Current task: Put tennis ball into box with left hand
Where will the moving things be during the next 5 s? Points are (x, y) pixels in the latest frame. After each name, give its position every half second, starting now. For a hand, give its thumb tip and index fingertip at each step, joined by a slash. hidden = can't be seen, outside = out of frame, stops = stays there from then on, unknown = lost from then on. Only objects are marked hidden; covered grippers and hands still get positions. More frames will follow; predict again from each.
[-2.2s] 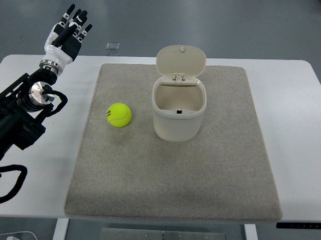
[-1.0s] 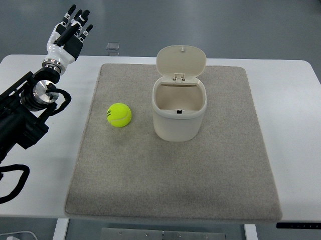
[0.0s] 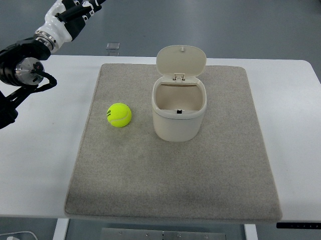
black and white robot hand: (105, 0)/(88, 0) (121, 50)/(112, 28) (129, 87)/(125, 64) (123, 99)/(120, 72) (121, 108)/(118, 79) (120, 114)/(119, 84) (119, 117)/(119, 86) (120, 120)/(120, 88) (121, 121)/(122, 89) (121, 123)/(123, 90) (125, 124)/(128, 91)

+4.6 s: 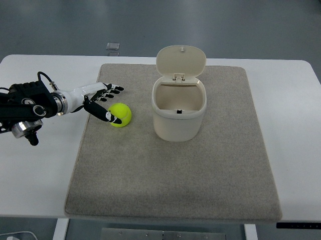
yellow tennis ball: (119, 115) (119, 115) (119, 115) (119, 115) (120, 116) (120, 118) (120, 120) (121, 110) (125, 70) (129, 0) (179, 16)
black and white robot hand: (121, 122)/(123, 89) (126, 125)/(129, 91) (124, 125)/(127, 91) (123, 126)/(128, 93) (125, 126)/(130, 98) (127, 124)/(132, 104) (129, 124)/(133, 111) (131, 110)/(132, 102) (134, 65)/(132, 59) (138, 0)/(134, 0) (188, 13)/(191, 7)

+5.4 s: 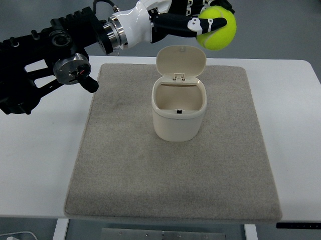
yellow tennis ball: (216, 28) (200, 73) (181, 88) (179, 90) (177, 88) (179, 92) (184, 103) (184, 112) (186, 116) stops
black and white robot hand: (226, 22)/(234, 12) (210, 72)/(216, 62) (191, 88)/(196, 79) (188, 89)/(193, 81) (187, 88)/(191, 79) (190, 73)/(195, 60) (196, 52)/(203, 32) (167, 0)/(165, 0) (89, 1)/(75, 0) (66, 3)/(61, 0) (56, 4)/(49, 2)

